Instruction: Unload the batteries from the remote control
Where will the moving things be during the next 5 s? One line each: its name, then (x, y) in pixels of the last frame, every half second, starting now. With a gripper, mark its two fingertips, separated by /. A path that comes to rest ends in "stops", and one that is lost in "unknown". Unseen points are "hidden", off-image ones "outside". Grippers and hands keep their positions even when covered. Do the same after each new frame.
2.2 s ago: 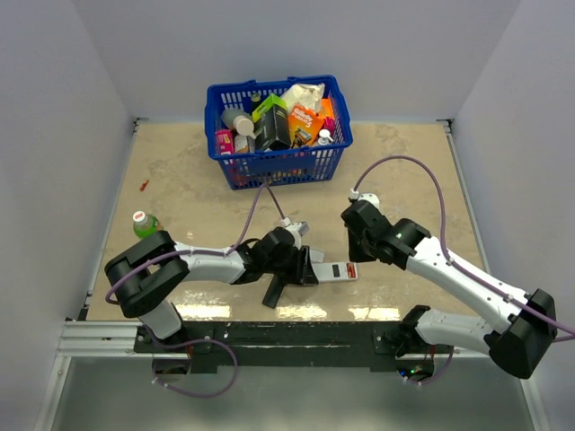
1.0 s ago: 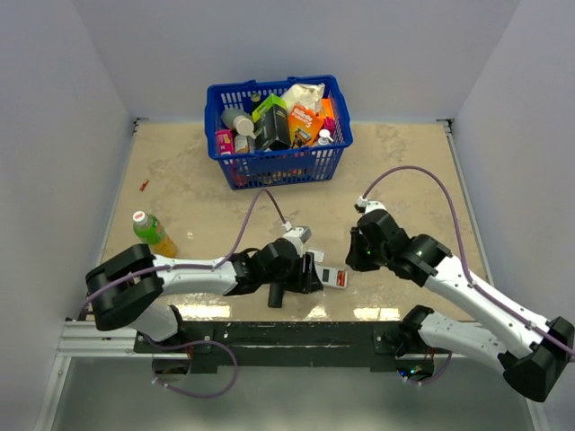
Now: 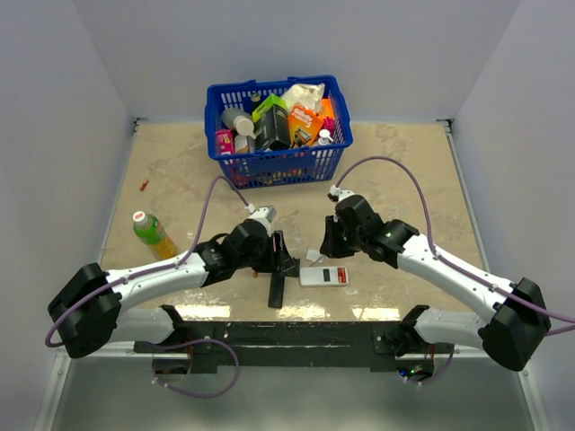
white remote control: (323, 277) (324, 277) (321, 279) (313, 283) (309, 285) (309, 285) (309, 285) (309, 285) (309, 285) (305, 287) (303, 287)
clear-handled screwdriver: (329, 251) (347, 250) (355, 251) (349, 255) (347, 258) (343, 258) (340, 256) (338, 259) (336, 264) (341, 273) (345, 278)
red-orange battery: (341, 273) (341, 272) (337, 272) (329, 274) (324, 276) (324, 276) (324, 276) (324, 276) (324, 276) (322, 282) (321, 285)
red-orange battery: (342, 277) (342, 276) (339, 277) (331, 279) (326, 280) (326, 280) (326, 280) (326, 280) (326, 281) (324, 286) (322, 290)
robot's left gripper: (280, 262)/(293, 263) (280, 263)/(293, 263) (281, 264)/(294, 264) (279, 271)/(293, 272) (281, 272)/(294, 274) (295, 287)/(301, 288) (297, 288)/(297, 288) (297, 287)/(297, 287) (294, 279)/(294, 279) stops
robot's right gripper: (323, 250)/(325, 250) (330, 253)/(333, 252) (358, 253)/(361, 253) (345, 256)/(348, 255) (341, 258)/(344, 258) (334, 258)/(337, 258) (335, 256)/(338, 255) (333, 257)/(336, 256) (330, 264)/(333, 263) (332, 273)/(335, 272) (336, 277)/(338, 276)

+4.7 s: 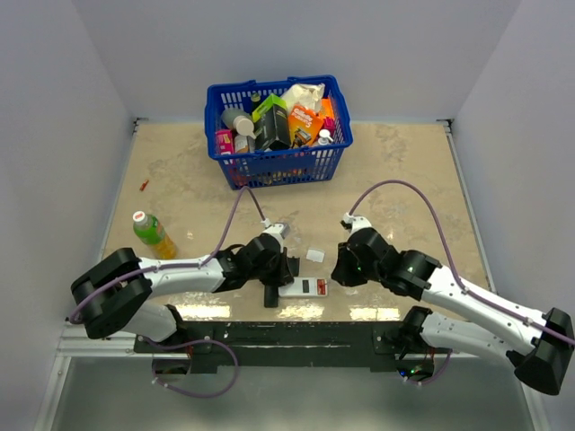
white remote control: (303, 287) (303, 287) (301, 289) (298, 294) stops
clear-handled screwdriver: (343, 277) (346, 279) (347, 284) (345, 285) (343, 285) (344, 287) (345, 288) (345, 289) (344, 288) (340, 281) (340, 280)
robot's right gripper: (334, 276)/(336, 275) (339, 278)/(342, 278) (343, 283)/(345, 283) (339, 284)/(341, 284) (338, 283)/(340, 283) (339, 285)/(341, 285) (336, 285)/(338, 285) (343, 288)/(345, 288) (342, 287)/(344, 288) (332, 276)/(334, 276) (329, 278)/(331, 277)

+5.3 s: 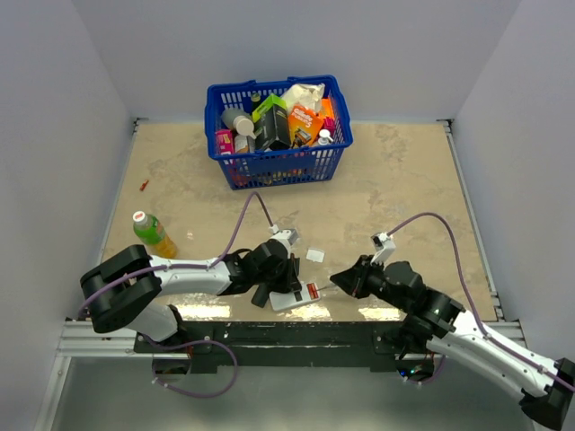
clear-handled screwdriver: (341, 282) (339, 279) (341, 283) (341, 284) (333, 281) (326, 282) (331, 288) (338, 295) (330, 280) (323, 268) (324, 267)
red-orange battery: (312, 288) (312, 289) (312, 289) (310, 289) (307, 291) (309, 295) (313, 299) (314, 300) (311, 294) (308, 286) (307, 284)
robot's left gripper: (300, 287)/(300, 287) (300, 287)/(300, 287) (300, 287)/(300, 287) (304, 285)/(304, 285) (305, 285)/(305, 285) (296, 263)/(297, 263) (292, 258)/(295, 258) (285, 270)/(288, 271) (286, 268)/(289, 269) (279, 270)/(283, 271) (276, 270)/(281, 271)
robot's right gripper: (331, 279)/(333, 279) (329, 277)/(331, 277) (336, 278)/(339, 279) (339, 279)/(342, 280) (327, 271)/(330, 272) (325, 265)/(328, 265) (326, 274)/(330, 274) (334, 288)/(337, 287) (326, 276)/(329, 275) (319, 256)/(323, 256) (318, 260)/(321, 259)

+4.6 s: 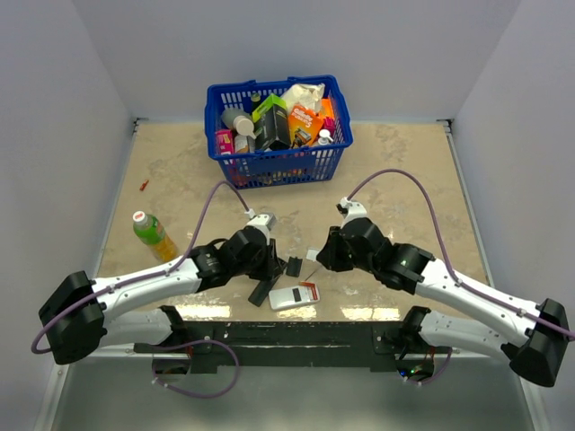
robot's left gripper: (277, 270)/(282, 270) (276, 270)/(281, 271) (275, 270)/(281, 271) (275, 270)/(281, 271) (281, 277)/(286, 278) (292, 296)/(296, 297) stops
robot's right gripper: (319, 257)/(322, 256) (318, 264)/(321, 263) (322, 265)/(325, 264) (322, 259)/(325, 258) (319, 256)/(323, 255) (322, 259)/(325, 258) (324, 264)/(328, 262) (325, 264)/(328, 263) (324, 263)/(327, 262) (316, 271)/(319, 270) (318, 274)/(322, 272)

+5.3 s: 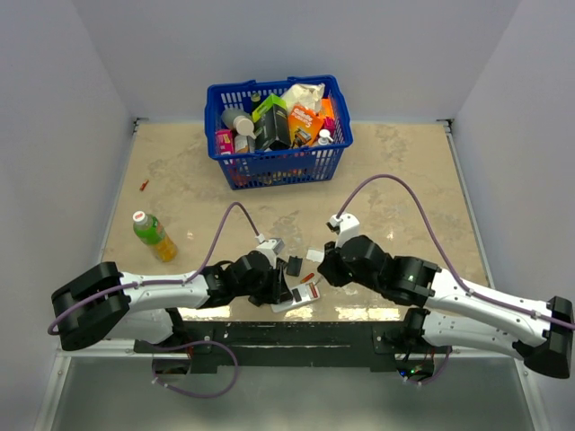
clear-handled screwdriver: (327, 272) (328, 272) (328, 273) (332, 277) (337, 281) (339, 284) (339, 288) (337, 288) (328, 272) (326, 264) (350, 236)
red-orange battery: (314, 290) (314, 290) (314, 290) (314, 290) (313, 290) (311, 290) (310, 290) (308, 289) (297, 280) (289, 280) (287, 282)
robot's left gripper: (287, 295)/(292, 296) (287, 295)/(292, 296) (287, 295)/(292, 296) (288, 294)/(293, 295) (289, 294)/(293, 295) (289, 294)/(294, 295) (291, 293)/(296, 294) (295, 292)/(300, 293) (285, 267)/(294, 268) (263, 254)/(274, 255) (252, 242)/(281, 249)
robot's right gripper: (320, 268)/(323, 266) (321, 269)/(324, 267) (320, 270)/(324, 268) (319, 272)/(322, 270) (326, 277)/(329, 276) (337, 279)/(340, 279) (333, 284)/(335, 285) (334, 286)/(337, 286) (325, 273)/(328, 274) (321, 258)/(324, 258) (345, 231)/(349, 231)

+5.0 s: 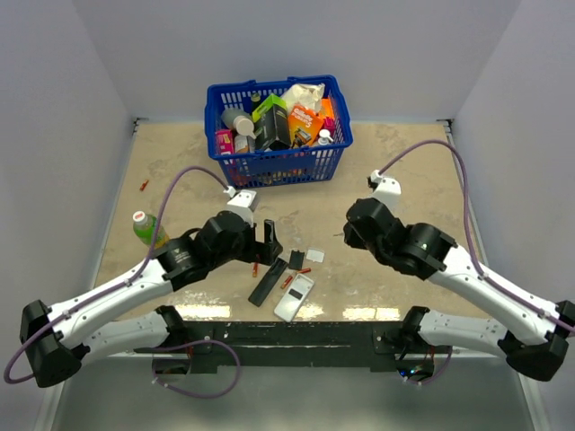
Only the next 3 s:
clear-handled screwdriver: (352, 233) hidden hidden hidden (323, 286) stops
black battery cover: (296, 260) (296, 260) (296, 260) (296, 260) (291, 248) stops
white battery cover: (315, 255) (315, 255) hidden (315, 255) (310, 244) stops
robot's left gripper: (252, 240)/(281, 248) (244, 223)/(273, 230) (233, 227)/(262, 232) (232, 229)/(262, 234) (231, 229)/(261, 233) (231, 226)/(261, 232) (236, 217)/(260, 230)
robot's right gripper: (347, 228)/(352, 228) (357, 226)/(361, 226) (349, 235)/(352, 235) (338, 227)/(342, 225) (322, 225)/(333, 224) (323, 214)/(356, 213) (343, 229)/(368, 221)

